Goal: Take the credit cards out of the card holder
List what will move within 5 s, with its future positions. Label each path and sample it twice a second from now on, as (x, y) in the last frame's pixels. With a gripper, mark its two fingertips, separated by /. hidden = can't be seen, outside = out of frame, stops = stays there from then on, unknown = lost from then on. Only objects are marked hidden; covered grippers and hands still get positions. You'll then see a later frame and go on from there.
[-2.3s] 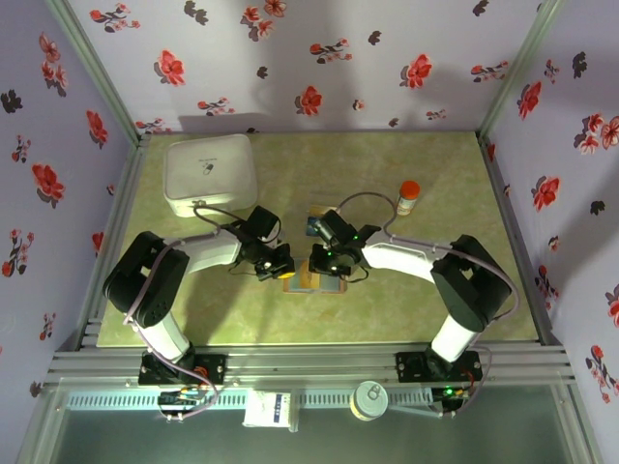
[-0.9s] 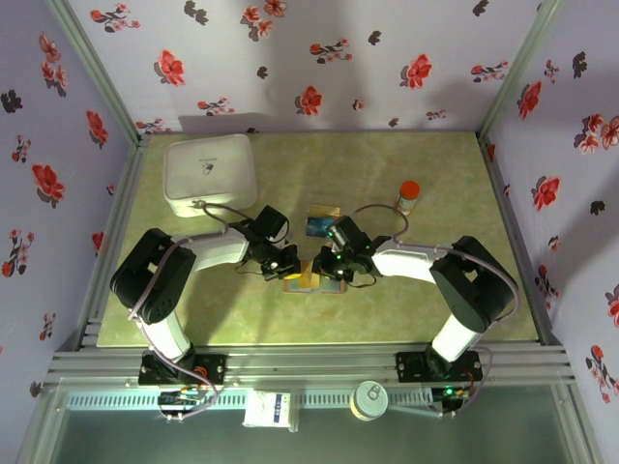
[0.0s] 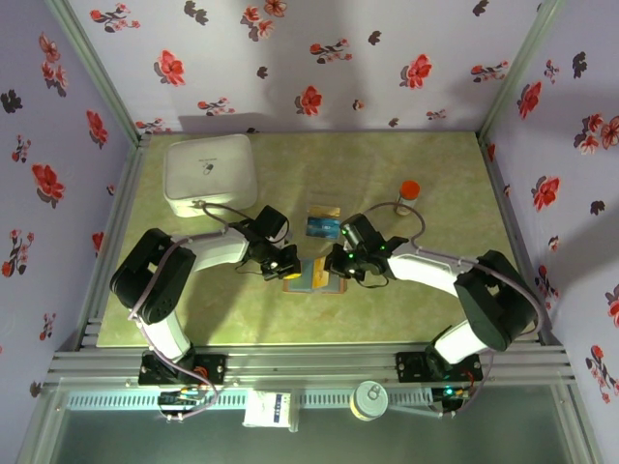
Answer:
gold credit card: (321, 273) (326, 263) (329, 249) (328, 220) (327, 206) (325, 207) stops
robot's left gripper: (299, 274)/(299, 274) (298, 274)/(299, 273) (291, 267)/(292, 267) (282, 269)/(283, 268) (279, 267)/(280, 267) (278, 267)/(279, 266) (278, 267)/(280, 266) (281, 263)/(282, 262) (281, 267)/(282, 266) (286, 273)/(286, 273) (287, 274)/(287, 274)
robot's right gripper: (327, 268)/(329, 268) (330, 258)/(331, 258) (329, 246)/(330, 246) (329, 213)/(330, 213) (326, 198)/(326, 198) (323, 207)/(323, 207) (323, 209)/(324, 205) (323, 198)/(327, 195) (320, 230)/(325, 230) (310, 262)/(318, 264) (304, 271)/(313, 274)

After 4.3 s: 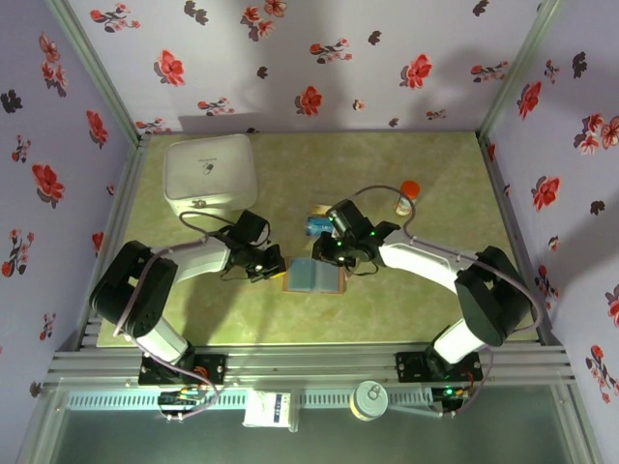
robot's left gripper: (285, 272)/(285, 271) (287, 274)/(287, 274) (287, 274)/(287, 274) (287, 275)/(287, 274) (286, 275)/(286, 275) (286, 275)/(286, 274) (285, 274)/(286, 274) (285, 274)/(285, 274) (284, 274)/(284, 274) (289, 264)/(293, 262) (296, 271)/(305, 267)
robot's right gripper: (315, 255)/(321, 256) (305, 269)/(313, 271) (304, 272)/(310, 274) (308, 272)/(316, 274) (311, 273)/(317, 274) (309, 273)/(314, 274) (302, 271)/(307, 272) (309, 275)/(314, 276) (311, 276)/(316, 277) stops

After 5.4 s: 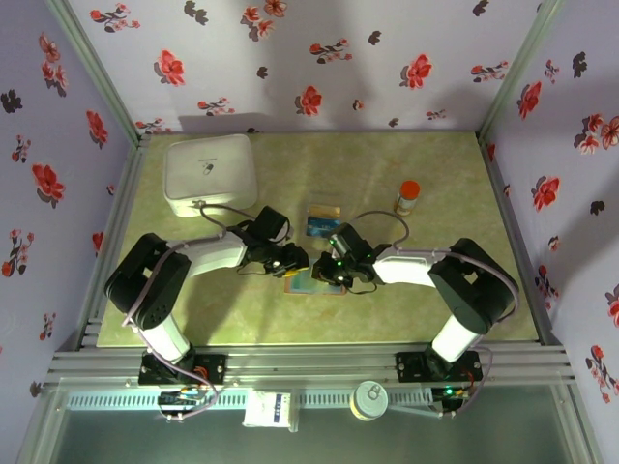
robot's left gripper: (299, 271)/(308, 267) (302, 271)/(307, 268) (311, 266)/(317, 263) (326, 268)/(333, 266) (330, 266)/(339, 263) (320, 261)/(329, 258) (293, 268)/(300, 265) (294, 271)/(296, 270) stops
robot's right gripper: (315, 275)/(319, 276) (315, 272)/(319, 273) (328, 256)/(333, 259) (343, 259)/(349, 262) (347, 261)/(354, 264) (342, 264)/(349, 267) (314, 264)/(321, 267) (309, 269)/(314, 271) (308, 271)/(314, 273) (312, 272)/(318, 274) (316, 270)/(322, 271)

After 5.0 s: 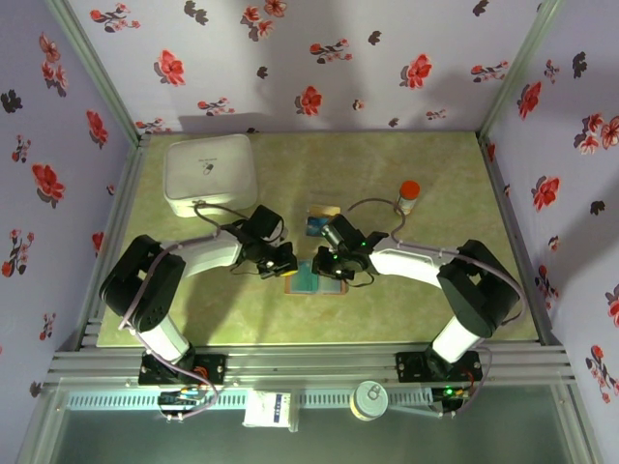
teal credit card: (307, 276) (307, 276) (308, 276) (309, 276) (309, 275) (311, 274) (318, 273) (327, 269) (333, 260) (334, 239) (331, 213)
robot's left gripper: (296, 271)/(297, 270) (296, 274)/(297, 274) (297, 274)/(297, 274) (297, 274)/(298, 274) (299, 273)/(299, 273) (299, 273)/(299, 273) (299, 272)/(299, 272) (298, 273)/(298, 272) (295, 271)/(298, 270) (286, 275)/(289, 274) (276, 275)/(279, 274)
robot's right gripper: (316, 270)/(322, 271) (315, 269)/(321, 271) (314, 274)/(321, 275) (313, 273)/(319, 275) (314, 272)/(318, 274) (315, 269)/(317, 270) (323, 267)/(324, 268) (332, 265)/(333, 266) (336, 257)/(337, 256) (334, 237)/(334, 236) (332, 206)/(332, 206)

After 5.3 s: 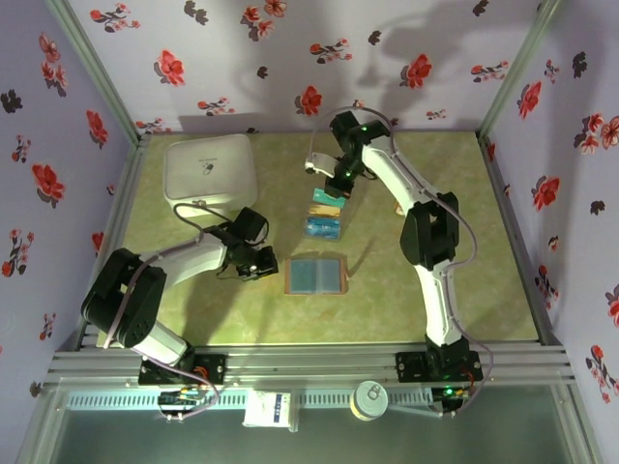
robot's right gripper: (329, 195)/(329, 194) (328, 195)/(328, 194) (327, 194)/(327, 193) (326, 188)/(326, 188) (328, 199)/(328, 198) (327, 203)/(327, 201) (328, 194)/(330, 188) (331, 193)/(334, 187) (332, 188)/(336, 182) (324, 187)/(329, 181) (321, 233)/(326, 232)

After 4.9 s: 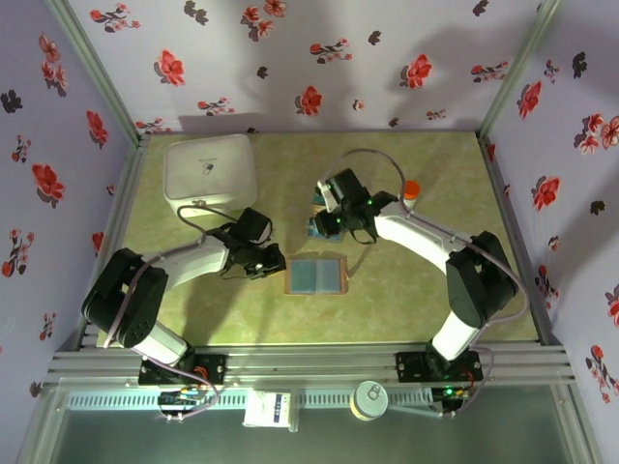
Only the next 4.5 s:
robot's left gripper: (282, 270)/(284, 269) (286, 275)/(287, 274) (287, 278)/(287, 278) (287, 279)/(287, 279) (287, 279)/(287, 279) (287, 273)/(290, 272) (296, 273)/(305, 270) (303, 273)/(307, 271) (309, 271)/(314, 269) (326, 269)/(332, 267)
robot's right gripper: (321, 224)/(326, 222) (314, 263)/(320, 263) (302, 271)/(309, 273) (303, 276)/(309, 277) (311, 278)/(317, 279) (314, 278)/(318, 279) (314, 278)/(318, 279) (314, 277)/(318, 278) (328, 260)/(334, 263) (345, 263)/(351, 266)

